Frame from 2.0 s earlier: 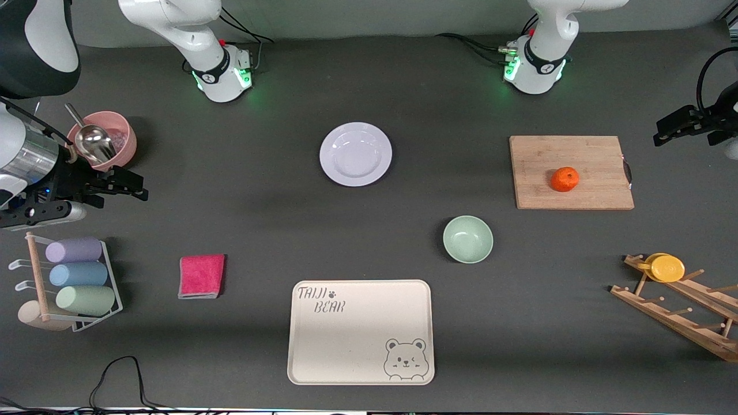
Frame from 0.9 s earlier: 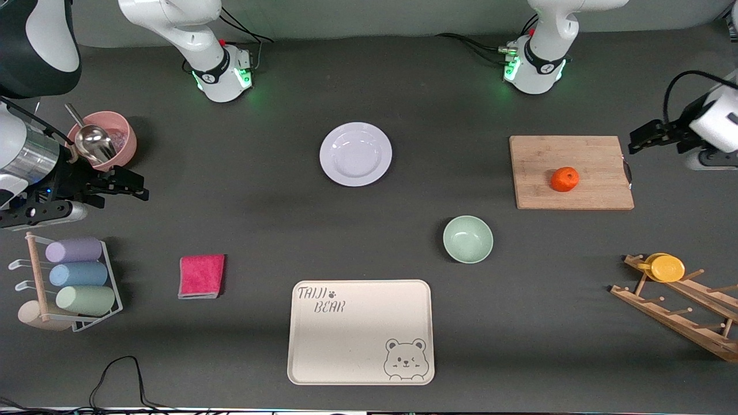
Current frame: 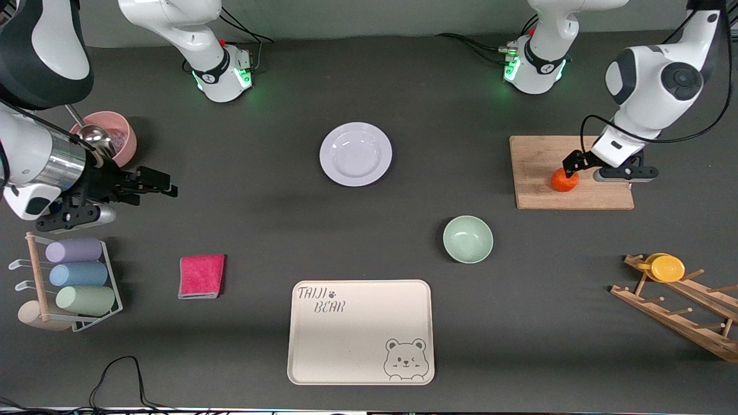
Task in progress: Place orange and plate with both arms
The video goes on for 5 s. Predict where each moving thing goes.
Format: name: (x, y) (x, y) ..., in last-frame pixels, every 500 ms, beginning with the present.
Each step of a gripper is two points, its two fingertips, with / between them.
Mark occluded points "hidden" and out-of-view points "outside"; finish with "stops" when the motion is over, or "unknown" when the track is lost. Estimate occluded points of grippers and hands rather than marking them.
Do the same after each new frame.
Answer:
orange: (565, 179) (565, 180) (565, 180) (564, 180) (565, 180) (569, 170) (576, 156) (560, 146) (489, 143) (418, 141) (361, 142)
robot's left gripper: (567, 176)/(600, 176) (555, 184)/(586, 183) (554, 183)/(585, 182) (552, 182)/(582, 181) (555, 183)/(577, 182) (557, 182)/(580, 182) (577, 160)/(603, 161) (543, 138)/(573, 137) (451, 117)/(479, 112) (378, 132)/(403, 123) (349, 148)/(370, 138)
robot's right gripper: (142, 200)/(177, 193) (179, 197)/(209, 191) (208, 202)/(234, 196) (241, 209)/(259, 207) (253, 211)/(266, 207) (271, 196)/(277, 189) (276, 167)/(280, 156) (287, 156)/(288, 140) (293, 159)/(294, 145) (298, 164)/(299, 152) (305, 166)/(307, 156)

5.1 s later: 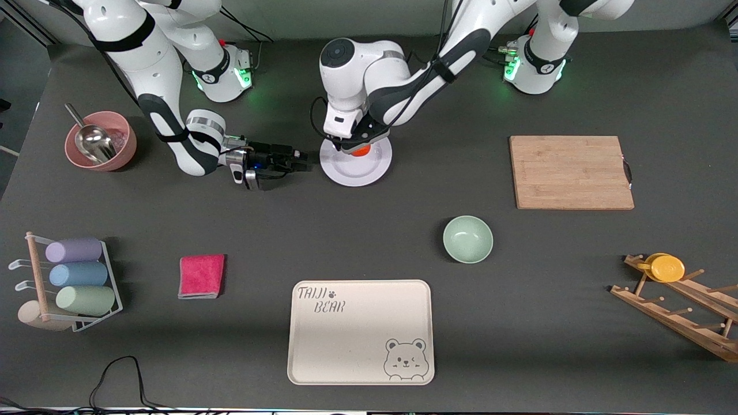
orange: (360, 145) (357, 151) (356, 156) (356, 158) (355, 159) (355, 159) (355, 163) (354, 182) (353, 201) (352, 224) (350, 273)
pale lavender plate: (355, 153) (355, 153) (355, 153) (355, 153) (355, 153) (355, 153) (356, 157) (355, 176) (355, 195) (354, 218) (353, 266)
robot's left gripper: (348, 150)/(369, 141) (347, 158)/(366, 149) (346, 161)/(364, 151) (343, 163)/(368, 151) (350, 174)/(380, 164) (417, 173)/(455, 168) (513, 181)/(558, 178) (615, 172)/(662, 169) (644, 160)/(693, 157) stops
robot's right gripper: (307, 167)/(308, 157) (310, 170)/(313, 160) (311, 170)/(314, 161) (313, 171)/(316, 161) (325, 169)/(330, 158) (331, 168)/(334, 158) (333, 165)/(334, 164) (334, 165)/(334, 165) (333, 189)/(333, 189) (323, 228)/(324, 228) (315, 286)/(316, 286)

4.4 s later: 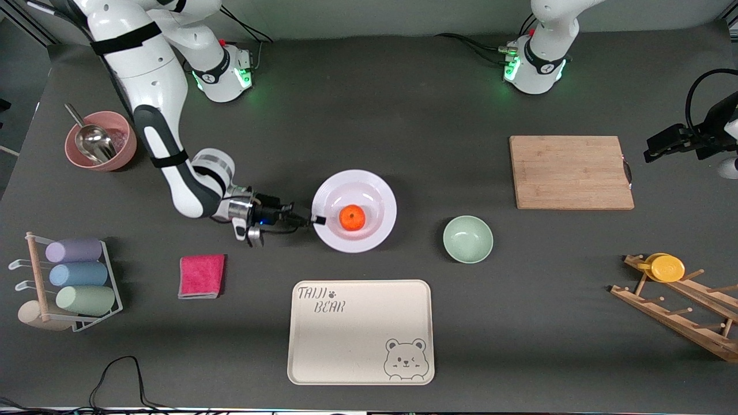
orange: (352, 217) (351, 266) (350, 315) (349, 327) (348, 332) stops
pale lavender plate: (354, 211) (353, 259) (352, 307) (352, 319) (352, 325) stops
robot's left gripper: (648, 158)/(697, 155) (645, 157)/(693, 155) (642, 156)/(690, 155) (640, 159)/(687, 158) (641, 162)/(689, 158) (631, 161)/(679, 159) stops
robot's right gripper: (326, 220)/(326, 220) (314, 279)/(314, 279) (321, 319)/(321, 320) (321, 331)/(321, 331) (321, 332)/(321, 332) (320, 332)/(323, 332) (310, 334)/(318, 332) (275, 333)/(294, 326) (220, 294)/(247, 280) (161, 251)/(196, 239) (129, 231)/(166, 221)

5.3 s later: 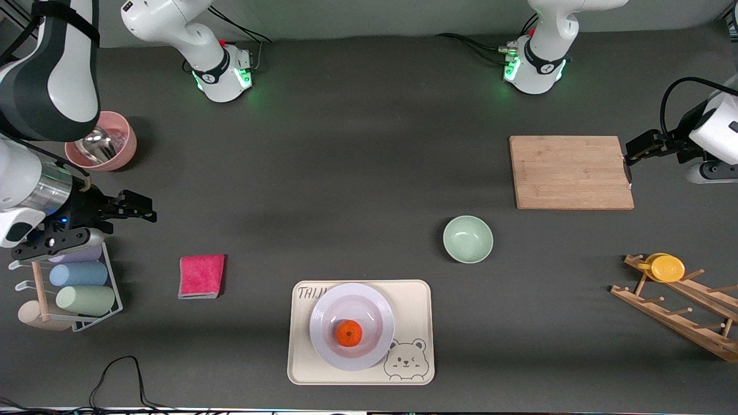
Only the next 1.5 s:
robot's right gripper: (114, 228)/(153, 218) (103, 219)/(143, 208) (108, 192)/(148, 183) (90, 176)/(130, 170)

